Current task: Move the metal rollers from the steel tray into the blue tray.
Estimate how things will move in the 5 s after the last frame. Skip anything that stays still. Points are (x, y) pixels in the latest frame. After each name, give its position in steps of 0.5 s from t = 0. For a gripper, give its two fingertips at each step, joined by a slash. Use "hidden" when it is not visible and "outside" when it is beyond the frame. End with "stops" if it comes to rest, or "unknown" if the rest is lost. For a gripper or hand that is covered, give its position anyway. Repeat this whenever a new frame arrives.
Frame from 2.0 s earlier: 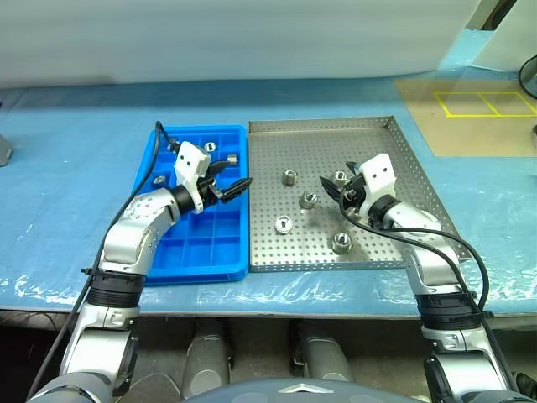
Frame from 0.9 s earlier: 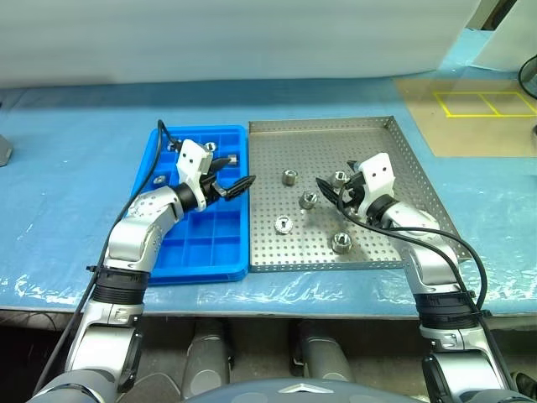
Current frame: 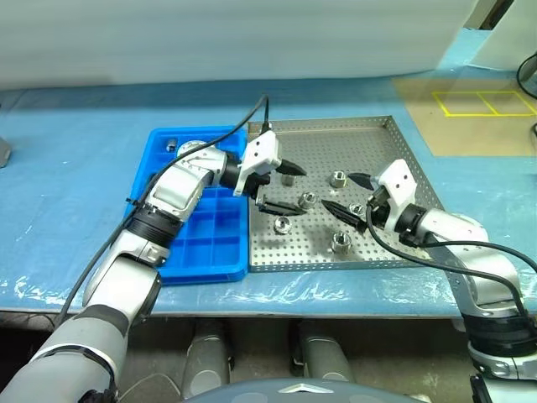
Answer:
metal roller: (283, 225) (281, 224) (279, 223) (275, 221) (282, 196) (220, 160) (174, 196) (165, 210) (168, 213) (174, 213) (158, 222)
metal roller: (341, 243) (338, 242) (335, 241) (333, 241) (334, 240) (341, 243) (362, 253) (363, 254) (363, 254) (363, 254) (349, 247)
metal roller: (289, 178) (287, 176) (285, 177) (283, 177) hidden (289, 177) hidden hidden hidden (315, 181) (298, 179)
metal roller: (354, 212) (351, 212) (349, 210) (348, 210) (347, 210) (353, 213) hidden hidden hidden (378, 224) (363, 216)
left gripper: (307, 174)/(306, 212) (299, 211)/(289, 242) (290, 216)/(284, 242) (285, 217)/(280, 238) (295, 188)/(288, 209) (229, 148)/(232, 170) (179, 184)/(191, 200) (170, 196)/(183, 212) (169, 198)/(184, 212) (184, 155)/(205, 179) (244, 163)/(256, 190)
right gripper: (347, 175)/(321, 201) (342, 202)/(315, 227) (348, 202)/(319, 225) (348, 199)/(320, 221) (343, 189)/(314, 213) (292, 155)/(272, 187) (253, 169)/(243, 206) (254, 172)/(247, 209) (258, 174)/(250, 210) (279, 163)/(266, 197) (326, 160)/(302, 188)

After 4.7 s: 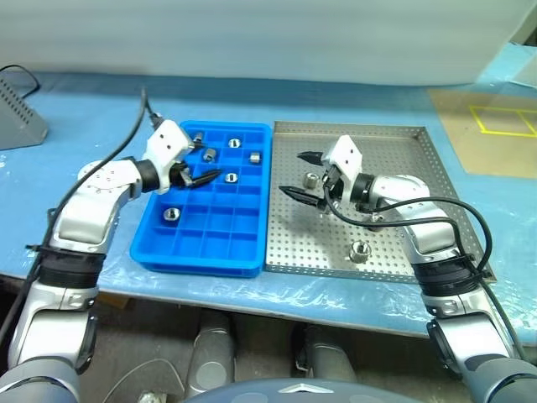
metal roller: (171, 215) (149, 227) (130, 237) (126, 241) (121, 246) (115, 252) (124, 246) (144, 232) hidden hidden hidden
metal roller: (360, 252) (341, 243) (326, 236) (326, 233) (328, 227) (325, 222) (289, 198) (232, 164) (209, 180) (201, 184) (199, 191)
metal roller: (327, 205) hidden hidden (288, 197) (284, 198) hidden hidden (305, 200) hidden hidden hidden
metal roller: (310, 181) (289, 178) (271, 176) (267, 176) (262, 177) (256, 178) (265, 178) (285, 178) hidden hidden hidden
metal roller: (375, 222) (355, 212) (337, 205) (333, 204) (329, 202) (323, 200) (331, 204) (348, 211) hidden hidden hidden
metal roller: hidden hidden (320, 174) (315, 174) (310, 173) (303, 172) (313, 175) (333, 179) hidden (362, 185) (360, 185)
left gripper: (204, 145)/(222, 171) (270, 175)/(279, 202) (324, 203)/(325, 232) (326, 222)/(326, 252) (327, 218)/(331, 245) (326, 214)/(331, 235) (290, 191)/(298, 209) (234, 157)/(242, 173) (209, 173)/(219, 187) (199, 176)/(210, 190) (209, 177)/(223, 190)
right gripper: (296, 155)/(279, 186) (347, 163)/(318, 188) (387, 170)/(350, 191) (392, 175)/(354, 195) (397, 181)/(358, 199) (394, 180)/(356, 199) (360, 173)/(329, 197) (306, 162)/(286, 195) (275, 171)/(261, 207) (264, 178)/(253, 214) (273, 175)/(260, 210)

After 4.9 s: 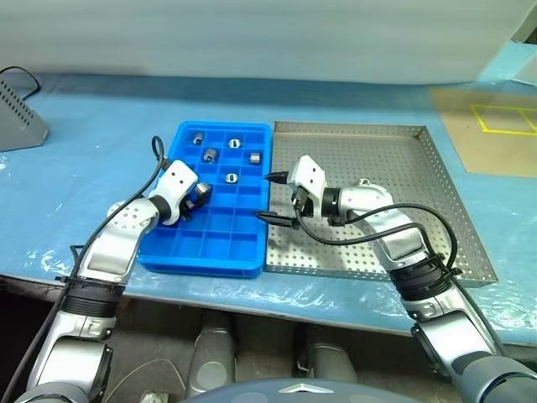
metal roller: hidden hidden (143, 229) (141, 230) (141, 230) (140, 231) (140, 231) (139, 232) hidden hidden (175, 212)
metal roller: (202, 190) (191, 196) (181, 202) (175, 204) (175, 204) (174, 204) (173, 205) (175, 204) (180, 200) hidden (208, 192)
metal roller: hidden hidden (303, 199) (301, 199) (301, 199) (300, 196) (298, 194) (282, 179) (241, 156) (194, 193) (187, 230)
metal roller: hidden hidden (285, 176) hidden hidden hidden hidden hidden (288, 177) hidden (315, 181)
metal roller: hidden hidden (347, 209) (345, 207) (345, 207) (345, 207) (344, 207) (346, 208) (352, 210) (369, 220) hidden
metal roller: (363, 186) (350, 182) (337, 178) (331, 176) (331, 176) (330, 176) (329, 176) (329, 176) hidden hidden (368, 188)
left gripper: (198, 181)/(211, 192) (240, 168)/(255, 183) (282, 156)/(298, 173) (304, 167)/(317, 187) (310, 185)/(321, 205) (307, 185)/(317, 204) (304, 185)/(313, 203) (287, 172)/(296, 188) (246, 147)/(260, 161) (199, 183)/(214, 198) (191, 217)/(206, 234)
right gripper: (263, 177)/(253, 213) (300, 169)/(281, 201) (337, 162)/(310, 188) (351, 161)/(321, 185) (354, 161)/(323, 185) (355, 162)/(324, 186) (356, 162)/(325, 186) (345, 159)/(316, 183) (309, 149)/(286, 177) (258, 167)/(248, 201) (239, 186)/(236, 222)

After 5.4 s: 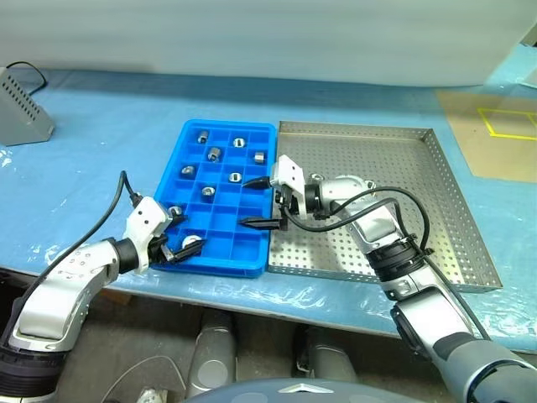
metal roller: (192, 243) (189, 245) (184, 247) (181, 249) (182, 249) (181, 249) (182, 249) (190, 246) (190, 246) (178, 251) (169, 256)
metal roller: (315, 181) (310, 180) (303, 179) (299, 178) (300, 178) (300, 175) (268, 175) (247, 187) (248, 197) hidden hidden
metal roller: hidden hidden (365, 217) hidden hidden hidden (360, 216) hidden hidden (358, 213) (348, 207)
metal roller: (368, 188) (362, 186) (354, 183) (349, 182) (350, 182) (349, 182) hidden (359, 185) (359, 185) hidden (333, 177)
left gripper: (187, 217)/(206, 241) (213, 200)/(231, 222) (244, 181)/(261, 202) (251, 181)/(267, 202) (252, 186)/(268, 207) (252, 186)/(269, 208) (208, 194)/(224, 217) (193, 201)/(213, 223) (206, 197)/(223, 220) (257, 194)/(271, 219) (285, 196)/(295, 222)
right gripper: (242, 186)/(237, 222) (273, 174)/(260, 203) (309, 163)/(286, 184) (310, 168)/(285, 183) (307, 173)/(291, 185) (307, 170)/(291, 181) (265, 167)/(259, 187) (245, 179)/(239, 198) (253, 162)/(243, 194) (317, 162)/(297, 190) (352, 188)/(327, 210)

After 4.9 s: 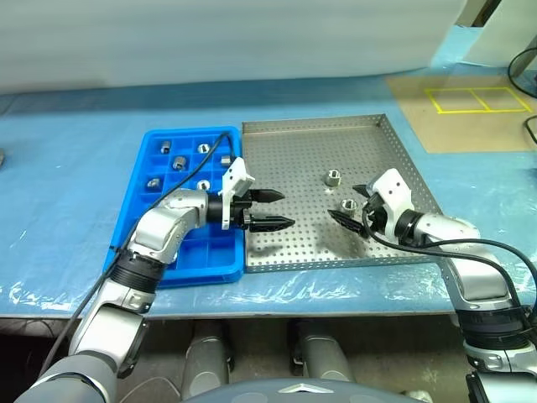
metal roller: hidden hidden hidden (145, 227) (163, 217) (174, 213) (175, 214) hidden hidden hidden (152, 223)
metal roller: hidden hidden hidden hidden (206, 192) (207, 192) (208, 192) hidden hidden hidden (186, 198)
metal roller: (169, 256) (169, 256) (170, 256) (170, 256) (186, 247) (195, 243) (189, 246) (171, 254) (173, 253) stops
metal roller: hidden hidden hidden (229, 200) (246, 198) (255, 196) (256, 196) hidden (233, 198) stops
metal roller: (348, 207) (348, 207) (338, 205) (299, 190) (258, 207) (242, 237) (241, 253) (228, 256) stops
metal roller: (333, 177) (333, 177) (333, 177) hidden (365, 188) (367, 189) (359, 186) (337, 179) (340, 177) (341, 177) (293, 170)
left gripper: (285, 196)/(295, 222) (284, 195)/(294, 222) (277, 191)/(288, 218) (247, 177)/(261, 202) (206, 191)/(225, 214) (190, 199)/(212, 221) (215, 191)/(233, 215) (256, 179)/(271, 204) (260, 182)/(274, 207) (257, 184)/(270, 208) (224, 180)/(242, 204)
right gripper: (352, 186)/(327, 210) (352, 195)/(328, 211) (342, 198)/(324, 210) (300, 181)/(286, 198) (257, 197)/(247, 218) (240, 213)/(235, 238) (270, 202)/(262, 224) (335, 171)/(316, 182) (346, 167)/(324, 175) (342, 170)/(324, 176) (286, 162)/(274, 175)

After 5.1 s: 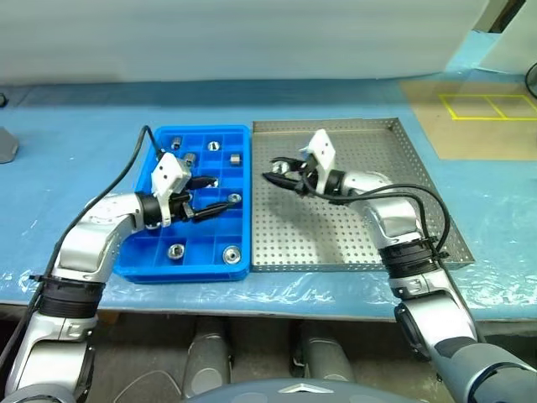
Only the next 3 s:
metal roller: (152, 223) (171, 214) (187, 207) (183, 208) hidden hidden hidden
metal roller: (186, 198) (203, 193) (220, 188) (213, 190) (202, 193) hidden hidden
metal roller: (176, 252) (191, 243) (206, 238) (200, 240) (190, 243) (170, 254) (173, 254)
metal roller: (235, 198) hidden hidden hidden (250, 197) (228, 199) (230, 199)
metal roller: (232, 254) (245, 253) (258, 250) (252, 251) (243, 251) (226, 255) (228, 254)
metal roller: (281, 168) (227, 199) (223, 214) (230, 213) (220, 222) (198, 226) (202, 223)
left gripper: (216, 180)/(235, 203) (180, 207)/(200, 233) (172, 218)/(194, 243) (187, 202)/(208, 225) (213, 177)/(231, 199) (248, 171)/(264, 191) (237, 176)/(254, 197)
right gripper: (272, 160)/(262, 175) (213, 192)/(209, 212) (211, 209)/(207, 227) (229, 195)/(224, 215) (268, 166)/(255, 186) (331, 181)/(311, 193) (330, 173)/(309, 185)

